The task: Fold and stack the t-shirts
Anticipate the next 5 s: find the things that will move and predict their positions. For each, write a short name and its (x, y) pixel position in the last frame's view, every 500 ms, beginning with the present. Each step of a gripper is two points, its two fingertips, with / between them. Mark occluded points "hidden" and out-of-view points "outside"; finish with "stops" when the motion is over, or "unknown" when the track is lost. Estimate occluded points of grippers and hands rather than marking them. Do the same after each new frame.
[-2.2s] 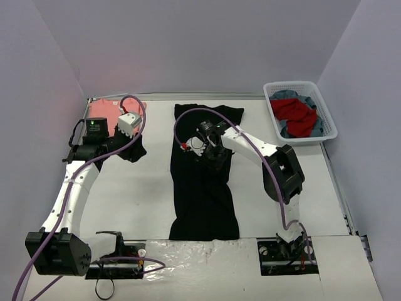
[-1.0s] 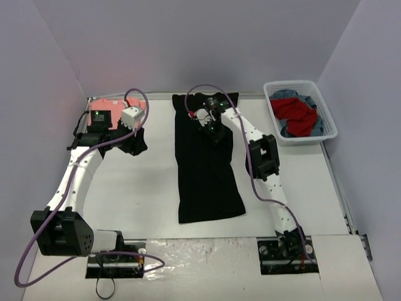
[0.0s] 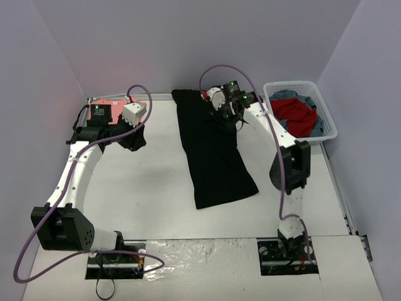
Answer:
left gripper: (146, 144)/(133, 151) (144, 156)/(132, 164) (142, 154)/(130, 163) (140, 154)/(129, 164) (141, 154)/(129, 164) (141, 154)/(130, 164) (142, 154)/(130, 164) (142, 154)/(130, 164) (146, 155)/(132, 164) (147, 154)/(133, 162) (150, 155)/(137, 160)
right gripper: (217, 122)/(229, 132) (221, 172)/(236, 182) (219, 179)/(236, 190) (218, 182)/(235, 195) (225, 185)/(235, 192) (230, 185)/(236, 187) (228, 186)/(232, 188) (213, 181)/(228, 194) (233, 151)/(247, 162) (214, 147)/(226, 155) (212, 157)/(217, 160)

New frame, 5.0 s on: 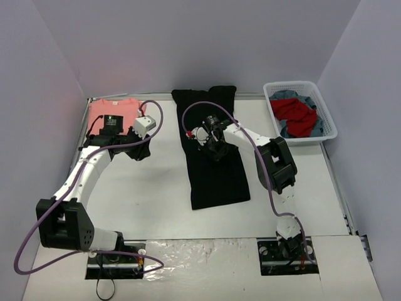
left gripper: (150, 155)/(137, 161) (150, 152)/(138, 157) (152, 153)/(140, 158) (179, 174)/(164, 178) (205, 193)/(186, 197) (219, 202)/(196, 206) (216, 202)/(199, 205) (200, 199)/(195, 201) (191, 193)/(187, 194) (189, 191)/(185, 192) (186, 191)/(183, 192)
right gripper: (212, 158)/(217, 161) (211, 147)/(215, 149) (209, 147)/(217, 150) (236, 152)/(243, 167) (253, 153)/(260, 175) (254, 149)/(263, 172) (254, 149)/(263, 172) (254, 150)/(262, 172) (252, 153)/(261, 174) (247, 170)/(260, 183) (237, 189)/(253, 194)

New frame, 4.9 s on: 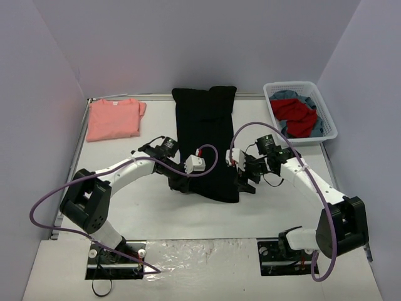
left gripper: (187, 191)/(183, 192) (186, 191)/(182, 192) (185, 191)/(182, 192) (185, 191)/(182, 192) (182, 186)/(179, 186) (180, 179)/(176, 180) (176, 182)/(172, 183) (175, 185)/(171, 187) (179, 166)/(175, 167) (181, 150)/(178, 151) (181, 139)/(178, 141)
right gripper: (239, 186)/(254, 193) (234, 196)/(250, 199) (229, 199)/(246, 202) (229, 198)/(240, 200) (234, 193)/(238, 193) (236, 184)/(240, 185) (236, 187)/(240, 188) (237, 190)/(241, 191) (237, 169)/(241, 170) (236, 153)/(240, 154) (235, 144)/(238, 145)

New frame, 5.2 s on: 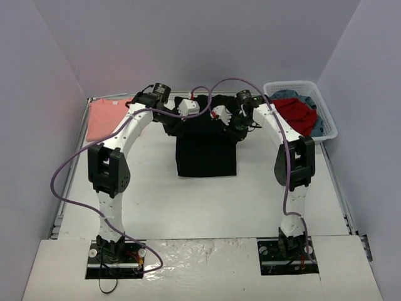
left gripper: (181, 135)/(177, 136) (181, 135)/(175, 137) (181, 134)/(171, 138) (179, 173)/(166, 175) (185, 174)/(173, 177) (183, 174)/(173, 177) (180, 174)/(173, 176) stops
right gripper: (234, 140)/(237, 141) (232, 136)/(238, 138) (229, 130)/(239, 137) (232, 152)/(244, 159) (231, 160)/(242, 168) (231, 161)/(242, 170) (231, 165)/(242, 174) (231, 170)/(244, 179) (229, 173)/(243, 182) (226, 175)/(238, 182) (227, 177)/(237, 181)

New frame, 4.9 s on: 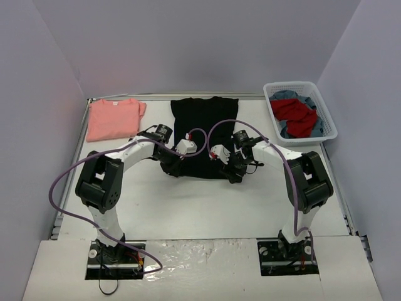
black t-shirt: (204, 138) (205, 138) (207, 150) (208, 160) stops
left gripper: (179, 175)/(175, 176) (180, 170)/(177, 171) (177, 176)/(174, 177) (173, 181)/(171, 182) (174, 169)/(172, 170) (177, 154)/(174, 155) (178, 144)/(175, 146) (166, 146)/(161, 148) (149, 153)/(141, 154) (137, 153)/(127, 154) (137, 153)/(127, 154)
right gripper: (226, 176)/(237, 182) (232, 177)/(236, 179) (237, 181)/(241, 182) (240, 184)/(244, 184) (240, 167)/(243, 167) (240, 150)/(244, 150) (241, 139)/(245, 140) (221, 145)/(230, 149) (192, 159)/(209, 166) (167, 172)/(185, 179) (165, 179)/(181, 184)

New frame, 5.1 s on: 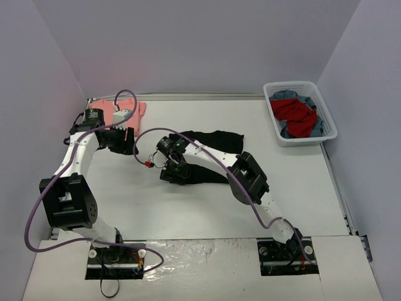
left gripper: (137, 153)/(127, 154) (148, 149)/(140, 154) (158, 158)/(149, 142) (169, 166)/(159, 140) (174, 166)/(166, 140) (178, 162)/(173, 139) (177, 163)/(173, 139) (176, 162)/(170, 141) (174, 158)/(171, 145) (176, 152)/(175, 148) (180, 151)/(180, 148)
right gripper: (165, 179)/(181, 184) (171, 176)/(179, 179) (173, 171)/(177, 173) (173, 169)/(177, 171) (172, 170)/(176, 172) (172, 171)/(176, 173) (172, 173)/(175, 175) (171, 175)/(175, 177) (171, 178)/(175, 180) (172, 179)/(176, 181) (176, 179)/(179, 181)

